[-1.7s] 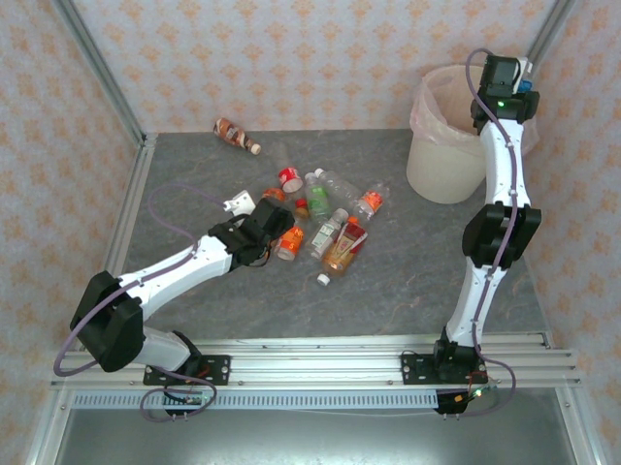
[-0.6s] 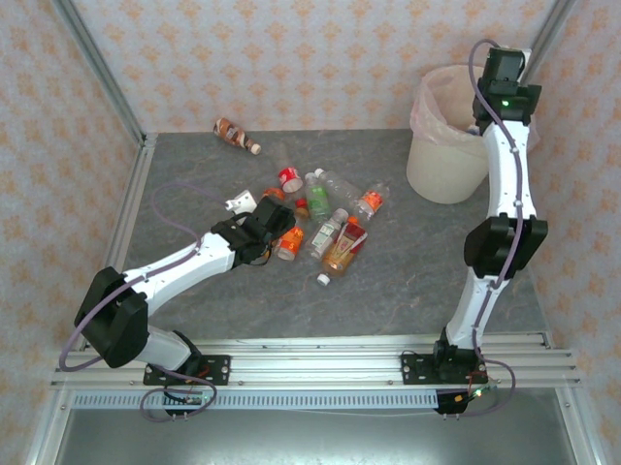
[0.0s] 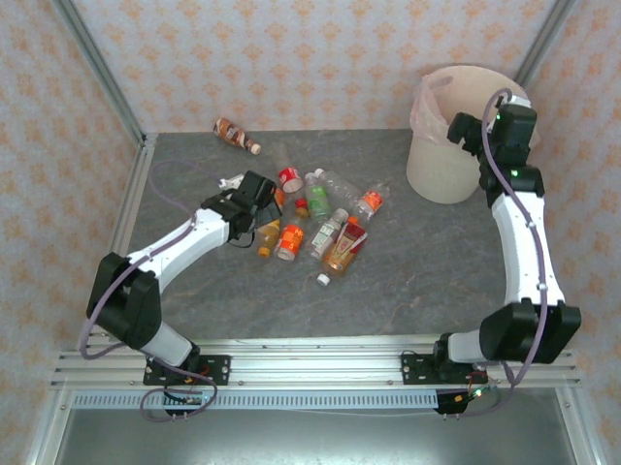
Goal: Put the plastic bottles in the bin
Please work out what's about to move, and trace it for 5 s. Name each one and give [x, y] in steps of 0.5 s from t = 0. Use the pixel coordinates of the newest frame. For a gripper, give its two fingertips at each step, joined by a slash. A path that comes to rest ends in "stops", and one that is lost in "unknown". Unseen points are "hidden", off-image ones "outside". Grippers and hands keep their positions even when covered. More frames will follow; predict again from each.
tall orange juice bottle: [270, 220] [269, 221] [268, 220] [265, 220] [280, 210] [306, 192] [332, 174] [338, 174] [353, 164] [374, 149] [415, 116]
robot's left gripper: [235, 222]/[267, 208] [252, 220]/[280, 218] [253, 230]/[277, 230] [254, 229]/[272, 229] [248, 215]/[265, 214] [305, 186]/[321, 188] [337, 182]/[347, 185] [346, 183]/[355, 186] [350, 181]/[359, 184] [344, 178]/[364, 183] [313, 177]/[337, 178]
robot's right gripper: [463, 121]/[501, 136] [449, 146]/[484, 161] [452, 145]/[485, 162] [445, 142]/[474, 160] [430, 142]/[453, 160] [390, 139]/[406, 152] [348, 150]/[361, 153] [334, 157]/[346, 159] [337, 154]/[345, 156] [349, 147]/[360, 150] [417, 90]/[430, 98]

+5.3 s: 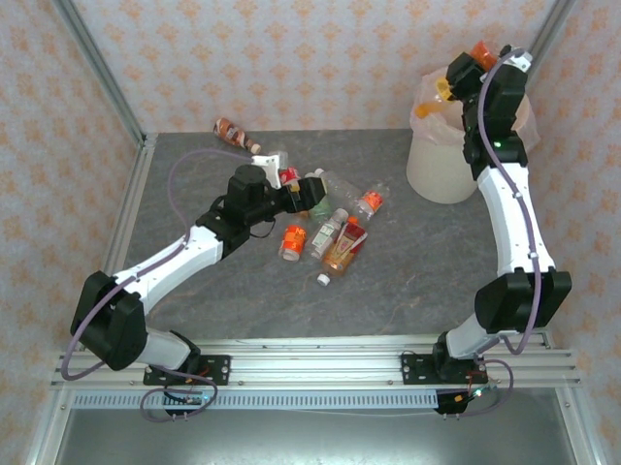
tall orange juice bottle: [458, 78] [491, 83] [477, 97] [462, 111] [462, 128] hidden hidden hidden hidden [467, 132] [467, 132]
amber tea bottle with red label: [343, 251] [343, 251] [343, 251] [343, 251] [343, 251] [343, 251] [343, 251] [343, 251] [343, 251] [346, 251] [356, 253]
robot's left gripper: [298, 187]/[324, 183] [286, 194]/[312, 187] [269, 200]/[296, 188] [268, 203]/[295, 190] [266, 208]/[294, 195] [266, 215]/[294, 202] [266, 220]/[294, 206] [266, 223]/[293, 206] [272, 222]/[299, 206] stops
robot's right gripper: [463, 58]/[477, 70] [499, 57]/[516, 69] [474, 84]/[493, 88] [454, 100]/[476, 104] [450, 97]/[480, 103] [445, 89]/[475, 99] [385, 121]/[414, 135] [366, 212]/[394, 230] [337, 244]/[367, 257] [347, 248]/[378, 259] [351, 240]/[380, 255]

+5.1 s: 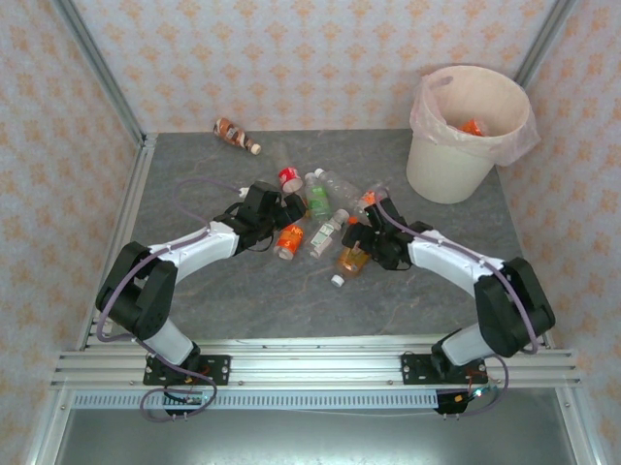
amber tea bottle with red label: [357, 253] [365, 257] [371, 251] [379, 217] [406, 144] [432, 100] [445, 95] [458, 90] [464, 102] [466, 119] hidden
robot's left gripper: [272, 222]/[299, 206] [272, 224]/[299, 207] [273, 227]/[299, 211] [274, 226]/[300, 209] [275, 223]/[301, 206] [271, 225]/[298, 209] [257, 227]/[286, 213] [255, 227]/[285, 212] [255, 227]/[285, 213] [257, 230]/[287, 217] [268, 235]/[300, 230]
robot's right gripper: [350, 241]/[379, 255] [354, 251]/[380, 261] [359, 252]/[381, 260] [375, 216]/[396, 225] [399, 118]/[419, 130] [438, 69]/[455, 85] [475, 59]/[490, 76] [462, 73]/[482, 91] [453, 66]/[476, 87] [451, 77]/[476, 98] [458, 79]/[485, 101]

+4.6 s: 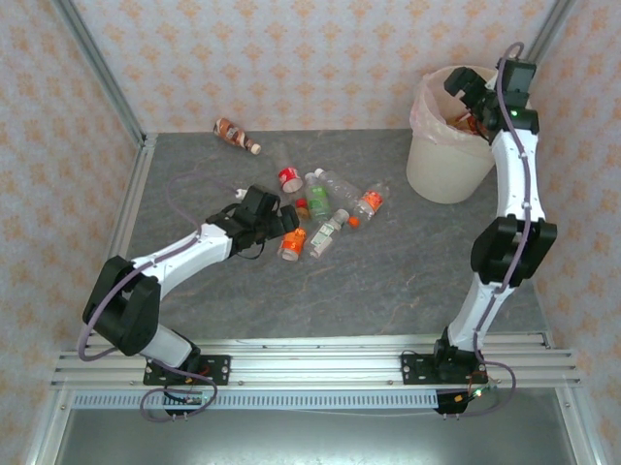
orange-label bottle with gold cap: [294, 235] [295, 235] [292, 235] [291, 227] [311, 200] [327, 186] [339, 180] [343, 178] [350, 171] [371, 150] [406, 116]
robot's left gripper: [259, 229]/[290, 218] [268, 237]/[299, 234] [279, 244]/[304, 245] [281, 242]/[299, 243] [302, 210]/[321, 213] [328, 197]/[344, 201] [341, 191]/[355, 196] [338, 192]/[360, 199] [313, 187]/[340, 191] [271, 195]/[304, 187] [260, 212]/[293, 201]
robot's right gripper: [453, 81]/[478, 102] [454, 87]/[480, 108] [433, 110]/[463, 126] [420, 128]/[448, 143] [377, 142]/[402, 151] [337, 159]/[356, 162] [327, 177]/[340, 180] [330, 176]/[339, 179] [337, 162]/[349, 167] [351, 153]/[364, 160] [393, 105]/[404, 114]

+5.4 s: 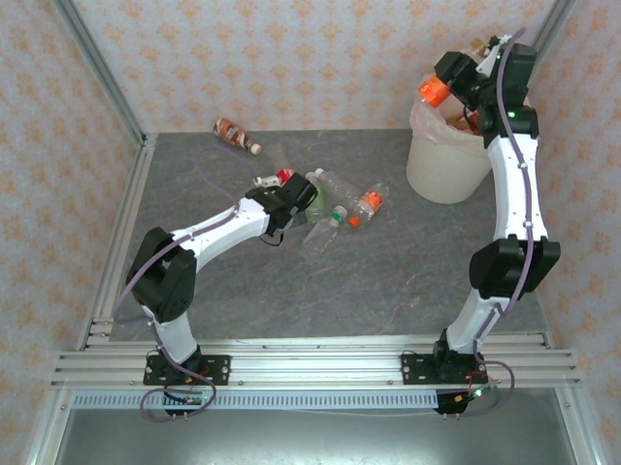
orange-label bottle with gold cap: [452, 75] [482, 90] [489, 107] [489, 125] hidden hidden hidden hidden hidden hidden hidden
clear bottle with white label: [324, 232] [324, 232] [324, 232] [324, 232] [325, 232] [326, 232] [328, 232] [326, 231] [326, 227] [340, 203] [354, 173]
robot's left gripper: [256, 222]/[290, 212] [252, 222]/[286, 212] [257, 222]/[291, 212] [278, 220]/[312, 214] [293, 223]/[326, 226] [296, 225]/[328, 233] [300, 226]/[330, 237] [307, 234]/[329, 245] [307, 239]/[322, 247] [324, 212]/[341, 219] [341, 184]/[359, 190]
robot's right gripper: [440, 62]/[453, 75] [482, 74]/[499, 85] [491, 91]/[520, 103] [480, 97]/[517, 110] [475, 97]/[511, 114] [465, 115]/[496, 136] [441, 121]/[473, 138] [441, 122]/[472, 138] [436, 124]/[466, 141] [417, 129]/[445, 142] [381, 143]/[401, 152]

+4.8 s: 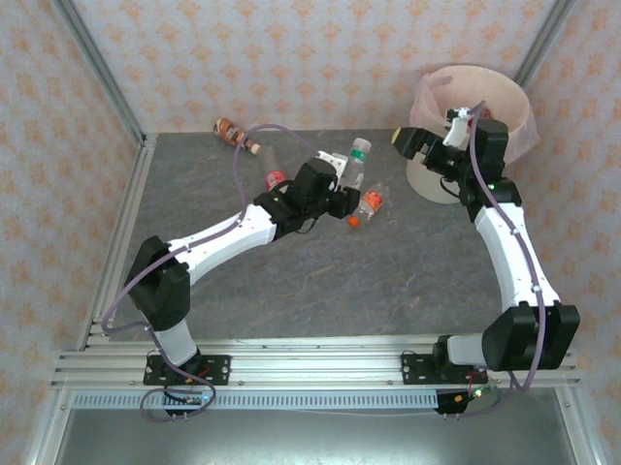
clear bottle with white label: [352, 173] [357, 171] [363, 170] [374, 162] [384, 154] [412, 127] [455, 98] [481, 86] [485, 97] [478, 116] [472, 125]
robot's left gripper: [337, 187]/[355, 193] [345, 186]/[362, 192] [349, 184]/[367, 191] [347, 180]/[375, 189] [335, 185]/[368, 193] [307, 199]/[341, 198] [288, 200]/[324, 196] [279, 202]/[314, 197] [278, 204]/[314, 198] [276, 208]/[311, 201] [276, 208]/[310, 201]
robot's right gripper: [396, 135]/[419, 145] [357, 156]/[375, 164] [353, 165]/[364, 172] [357, 162]/[367, 168] [374, 150]/[386, 157] [402, 121]/[415, 130] [454, 85]/[466, 97] [481, 69]/[500, 78] [482, 77]/[502, 84] [469, 80]/[505, 87] [463, 85]/[501, 93]

